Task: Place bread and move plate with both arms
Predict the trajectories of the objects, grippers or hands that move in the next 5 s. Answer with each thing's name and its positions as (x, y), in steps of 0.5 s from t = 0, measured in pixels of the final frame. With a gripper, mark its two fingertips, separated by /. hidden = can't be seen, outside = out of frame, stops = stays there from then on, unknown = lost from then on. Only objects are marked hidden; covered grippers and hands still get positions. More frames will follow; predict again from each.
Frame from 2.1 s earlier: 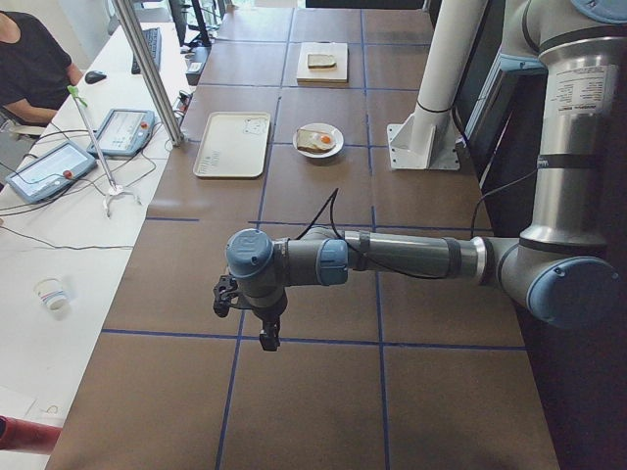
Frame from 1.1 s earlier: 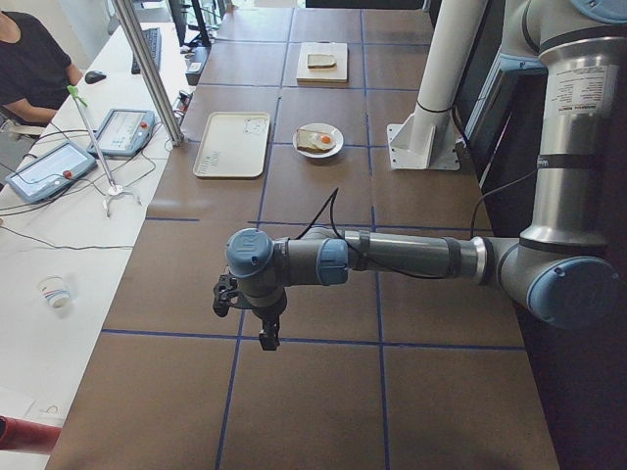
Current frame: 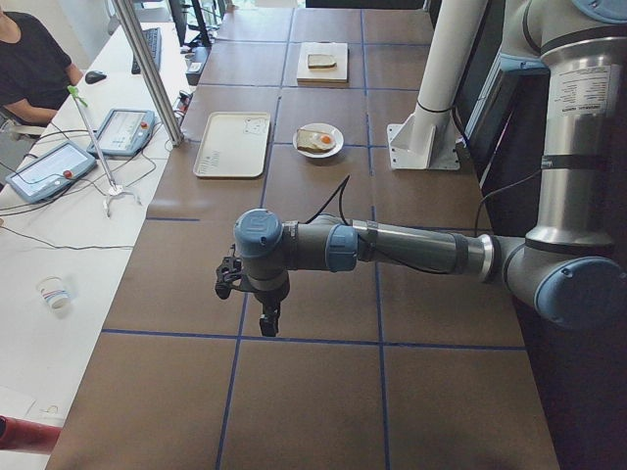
robot's right gripper: (314, 5)/outside (318, 19)/(319, 12) (324, 37)/(325, 31) (324, 50)/(325, 43) (323, 58)/(324, 50) (323, 60)/(324, 52) (323, 60)/(324, 55) (323, 59)/(324, 57) (323, 58)/(323, 58) (322, 55)/(322, 55) (315, 53)/(315, 53)

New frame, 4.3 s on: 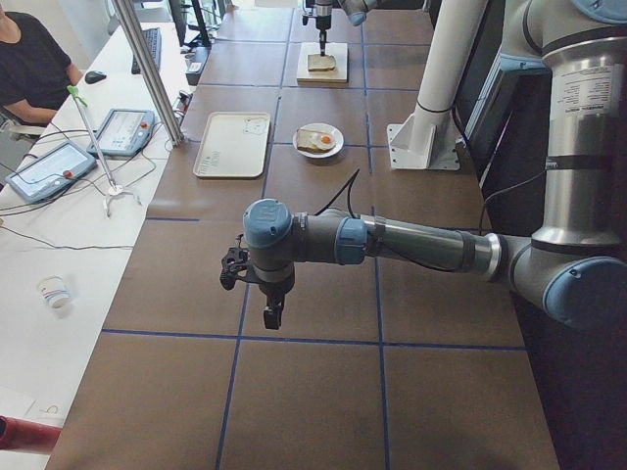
plain bread slice: (321, 63) (315, 62) (308, 62) (307, 75) (312, 101) (312, 114) (312, 125) (312, 135) stops
robot's left gripper: (277, 324)/(284, 289) (278, 324)/(285, 289) (278, 325)/(285, 290) (278, 326)/(285, 291) (279, 328)/(285, 293) (279, 328)/(286, 293) (279, 328)/(286, 293) (279, 328)/(285, 293) (278, 327)/(285, 292) (276, 314)/(281, 279) (273, 266)/(278, 235)
robot's right gripper: (323, 57)/(323, 57) (318, 53)/(318, 53) (311, 53)/(311, 53) (300, 58)/(300, 58) (313, 93)/(313, 93) (327, 116)/(327, 117) (322, 122)/(322, 122) (316, 127)/(316, 127) (315, 126)/(315, 126) (311, 115)/(310, 116) (291, 85)/(293, 85)

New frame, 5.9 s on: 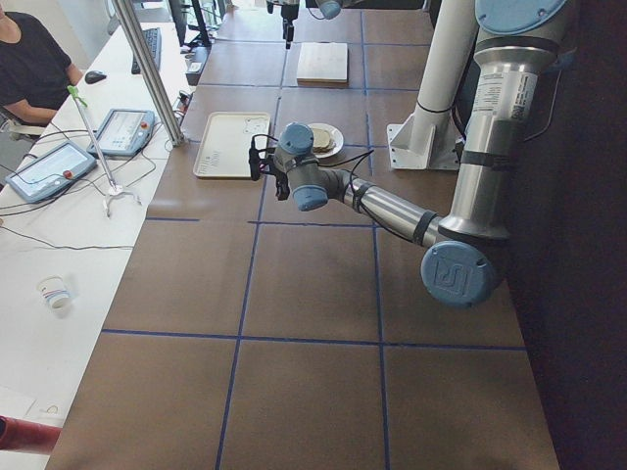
plain bread slice: (312, 137) (312, 137) (312, 137) (312, 137) (312, 137) (312, 137) (312, 136) (312, 135) (296, 131) (275, 125) (253, 118)
round white plate: (318, 140) (318, 140) (318, 140) (318, 140) (318, 140) (318, 140) (318, 139) (318, 138) (302, 133) (282, 126) (261, 119)
toast with fried egg: (315, 141) (315, 141) (315, 141) (315, 141) (315, 141) (315, 141) (315, 140) (315, 139) (299, 135) (277, 128) (256, 122)
robot's left gripper: (279, 196)/(277, 170) (286, 188)/(282, 163) (305, 179)/(301, 159) (313, 166)/(311, 154) (318, 162)/(316, 152) (321, 160)/(319, 151) (325, 158)/(323, 150) (325, 153)/(324, 151) (317, 141)/(317, 139) (301, 125)/(301, 124) (280, 123)/(279, 122)
robot's right gripper: (289, 51)/(286, 42) (297, 32)/(294, 23) (301, 24)/(297, 17) (302, 22)/(299, 16) (302, 22)/(299, 15) (302, 22)/(299, 15) (303, 22)/(300, 15) (302, 21)/(299, 14) (305, 20)/(302, 13) (306, 18)/(304, 11) (313, 10)/(311, 2)

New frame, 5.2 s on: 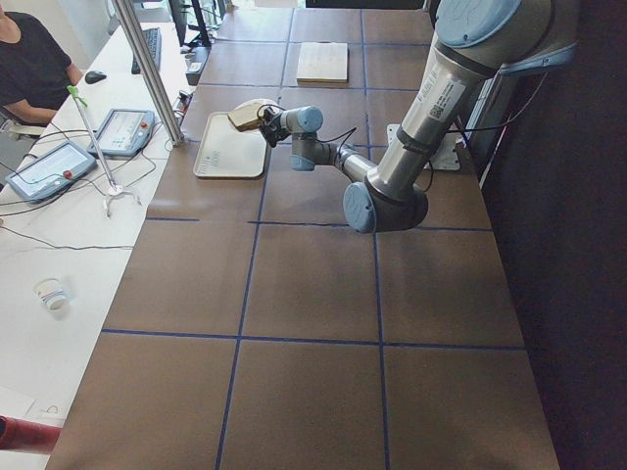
plain bread slice: (246, 117) (234, 126) (226, 133) stops
round white plate: (255, 117) (242, 128) (233, 136) stops
toast with fried egg: (249, 120) (237, 130) (229, 138) stops
robot's left gripper: (271, 125)/(270, 124) (252, 138)/(252, 137) (248, 143)/(247, 142) (250, 152)/(240, 137) (255, 154)/(244, 133) (259, 167)/(254, 147) (257, 205)/(258, 184) (254, 252)/(261, 228) (257, 311)/(267, 280) (272, 344)/(281, 309) (278, 352)/(286, 317)
robot's right gripper: (316, 6)/outside (320, 4)/outside (320, 4)/outside (319, 4)/outside (319, 4)/outside (319, 4)/outside (324, 6)/outside stops

